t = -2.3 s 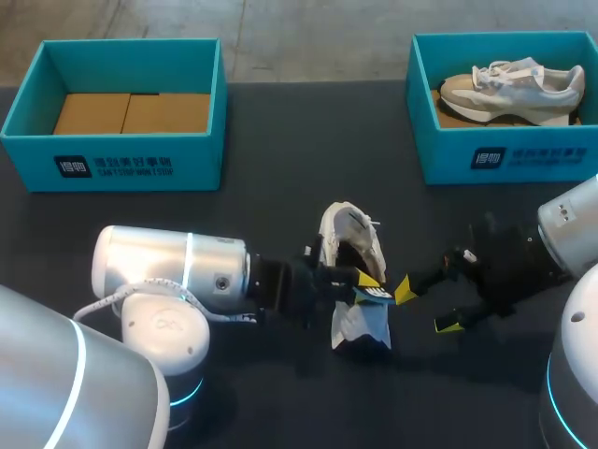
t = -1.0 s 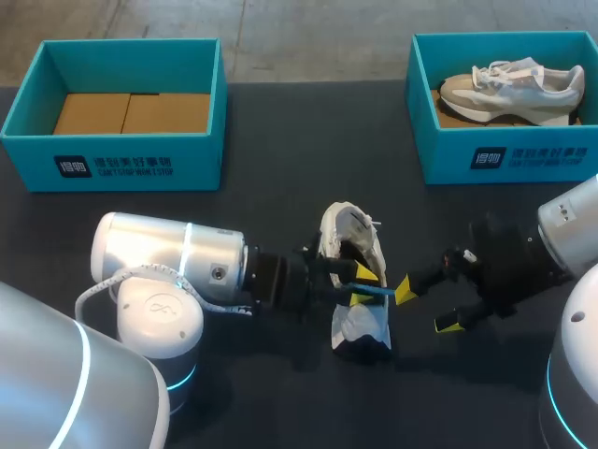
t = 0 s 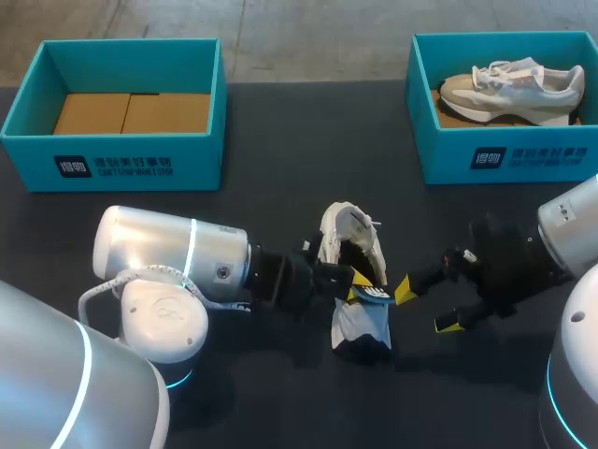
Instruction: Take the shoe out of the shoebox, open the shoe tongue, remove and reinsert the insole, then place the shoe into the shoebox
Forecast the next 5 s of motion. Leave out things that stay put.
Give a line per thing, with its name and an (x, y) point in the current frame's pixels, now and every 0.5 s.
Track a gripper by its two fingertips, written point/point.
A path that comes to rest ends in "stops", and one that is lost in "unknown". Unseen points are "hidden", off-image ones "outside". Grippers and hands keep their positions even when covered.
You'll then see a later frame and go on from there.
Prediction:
robot's left gripper: (369, 286)/(368, 289) (368, 281)/(367, 283) (372, 275)/(369, 284) (377, 281)/(374, 290) (374, 286)/(373, 289) (373, 287)/(372, 290) (369, 280)/(368, 283) (373, 277)/(372, 280) (376, 275)/(373, 285) (372, 278)/(368, 292) (370, 287)/(369, 290)

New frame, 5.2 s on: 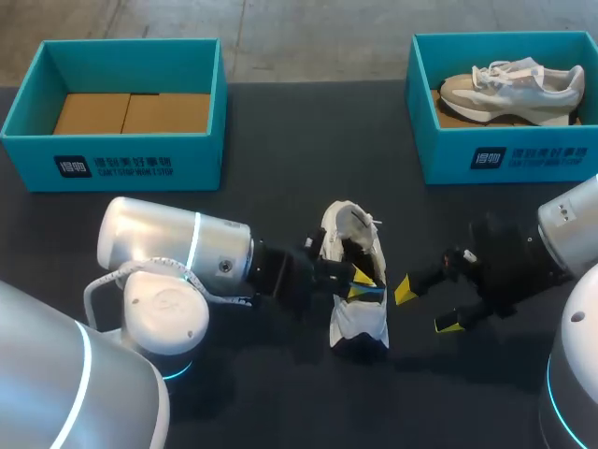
robot's left gripper: (370, 285)/(369, 288) (369, 279)/(368, 282) (375, 270)/(370, 286) (369, 279)/(366, 287) (365, 282)/(364, 286) (374, 280)/(371, 289) (372, 270)/(364, 293) (356, 262)/(349, 283) (345, 255)/(335, 275) (347, 241)/(333, 258) (344, 249)/(328, 261)

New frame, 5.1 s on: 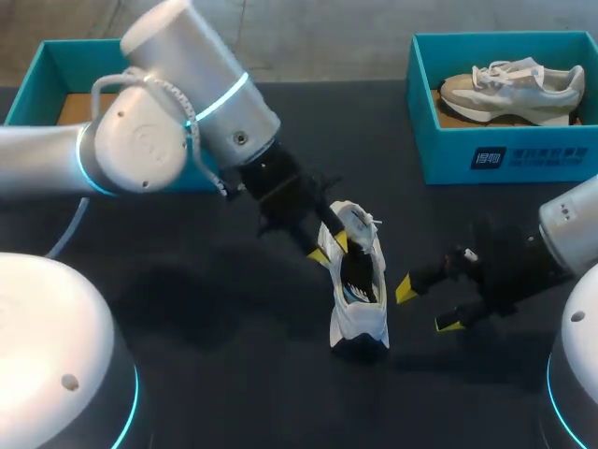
robot's left gripper: (343, 250)/(329, 261) (342, 261)/(341, 262) (349, 264)/(348, 264) (346, 263)/(346, 263) (348, 270)/(347, 270) (345, 281)/(344, 281) (340, 282)/(340, 282) (343, 282)/(343, 282) (343, 287)/(343, 287) (346, 291)/(345, 291) (344, 301)/(343, 300)
robot's right gripper: (399, 300)/(435, 324) (431, 289)/(465, 314) (465, 278)/(499, 305) (467, 279)/(501, 305) (485, 270)/(518, 296) stops

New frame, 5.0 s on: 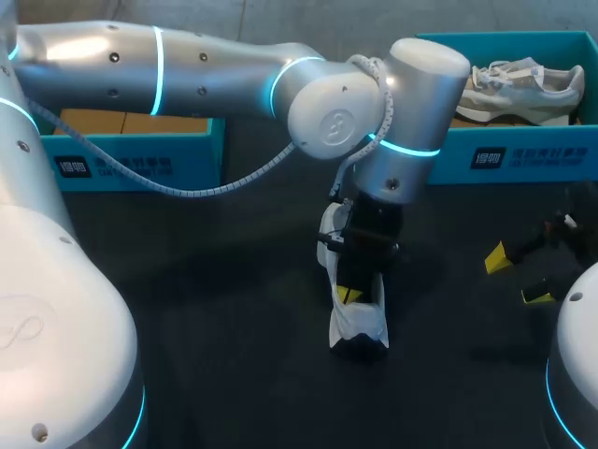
robot's left gripper: (344, 301)/(343, 300) (345, 310)/(344, 310) (352, 309)/(352, 309) (340, 305)/(339, 305) (347, 314)/(347, 314) (343, 310)/(342, 310) (346, 319)/(346, 319) (355, 302)/(354, 302) (356, 313)/(356, 313) (365, 303)/(365, 303) (358, 285)/(357, 285)

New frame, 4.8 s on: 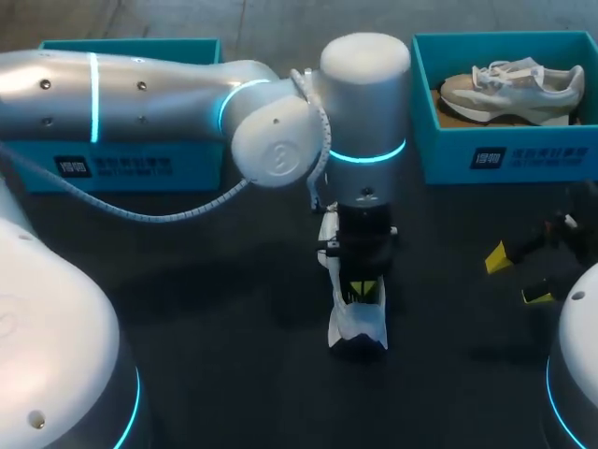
robot's left gripper: (362, 291)/(361, 291) (362, 277)/(344, 278) (376, 276)/(336, 278) (357, 284)/(355, 284) (359, 285)/(359, 285) (362, 280)/(354, 281) (365, 273)/(346, 274) (370, 274)/(337, 274) (377, 273)/(335, 273) (380, 267)/(329, 268) (378, 251)/(328, 254)

